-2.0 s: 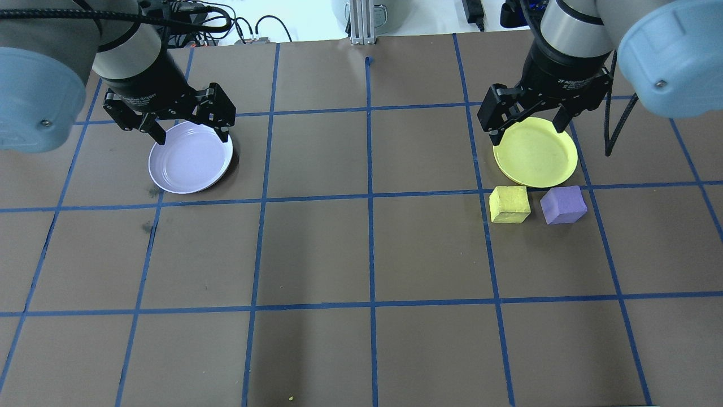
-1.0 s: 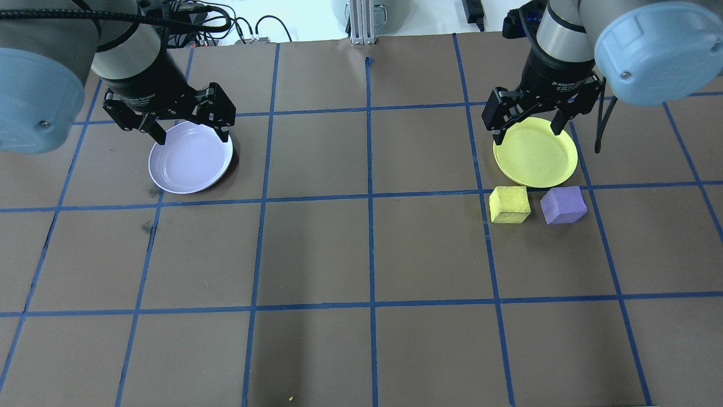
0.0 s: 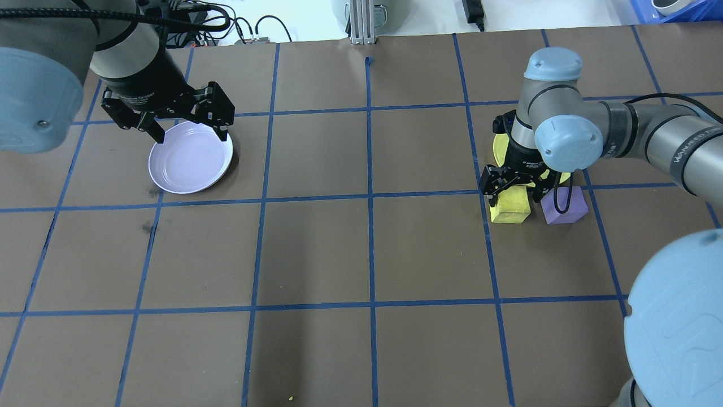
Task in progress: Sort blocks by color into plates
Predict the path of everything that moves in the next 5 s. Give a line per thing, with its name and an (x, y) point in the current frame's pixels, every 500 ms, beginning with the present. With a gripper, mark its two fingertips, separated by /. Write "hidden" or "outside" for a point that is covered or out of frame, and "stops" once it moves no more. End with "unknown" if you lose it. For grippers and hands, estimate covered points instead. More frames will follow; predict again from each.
yellow block: (509, 205) (511, 204) (514, 186) (526, 144) (534, 147) stops
purple block: (563, 205) (568, 204) (561, 205) (561, 205) (561, 205) (561, 205) (561, 205) (561, 205) (562, 204) (558, 203) (503, 199)
right gripper: (493, 206)/(537, 201) (494, 207)/(533, 202) (500, 187)/(535, 181) (510, 145)/(547, 136) (519, 142)/(555, 140) (523, 137)/(566, 135) (535, 157)/(583, 154) (548, 189)/(594, 184) (542, 207)/(586, 200) (545, 208)/(581, 198) (489, 203)/(525, 194)

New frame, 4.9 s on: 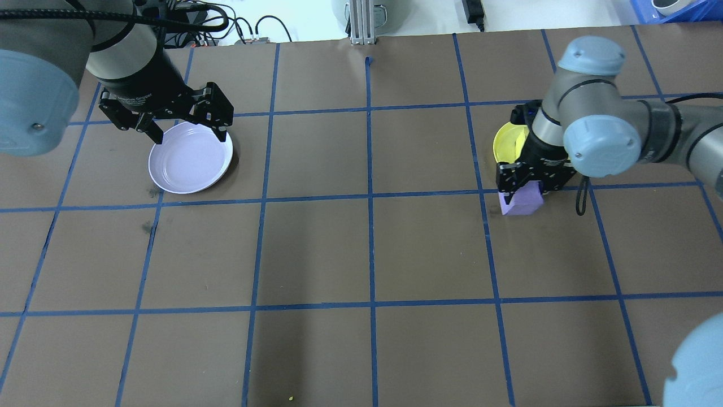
purple block: (521, 198) (413, 204) (361, 214) (325, 222) stops
left gripper: (158, 142)/(223, 140) (158, 142)/(223, 140) (159, 142)/(223, 140) (159, 142)/(224, 140) (164, 147)/(227, 145) (181, 151)/(242, 148) (231, 168)/(290, 160) (276, 195)/(330, 183) (297, 218)/(346, 209) (303, 231)/(351, 227) (311, 233)/(348, 231)
right gripper: (507, 202)/(543, 193) (398, 208)/(433, 200) (345, 219)/(381, 212) (308, 228)/(345, 221) (312, 215)/(357, 209) (391, 162)/(443, 163) (450, 133)/(514, 136) (470, 124)/(540, 128) (471, 127)/(541, 131) (473, 136)/(544, 139) (476, 143)/(548, 146)

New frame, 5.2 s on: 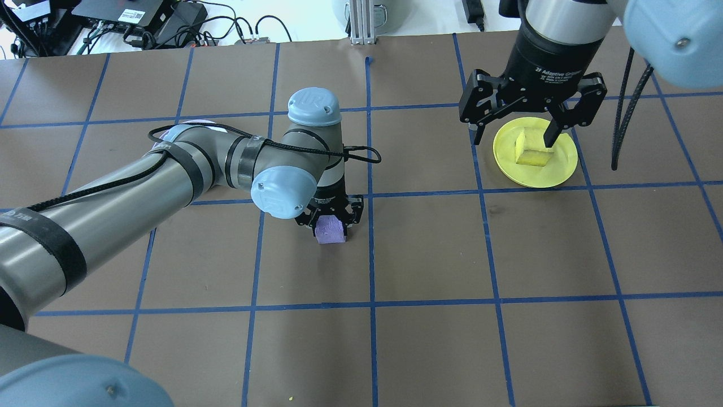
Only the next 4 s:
purple block: (330, 226) (330, 222) (269, 178) (185, 140) (166, 138) (177, 147) stops
left gripper: (314, 233)/(347, 232) (314, 228)/(346, 227) (251, 175)/(287, 184) (164, 133)/(195, 151) (147, 133)/(174, 149) (152, 141)/(185, 156) (164, 143)/(208, 152) (187, 141)/(241, 146) (190, 143)/(252, 145)

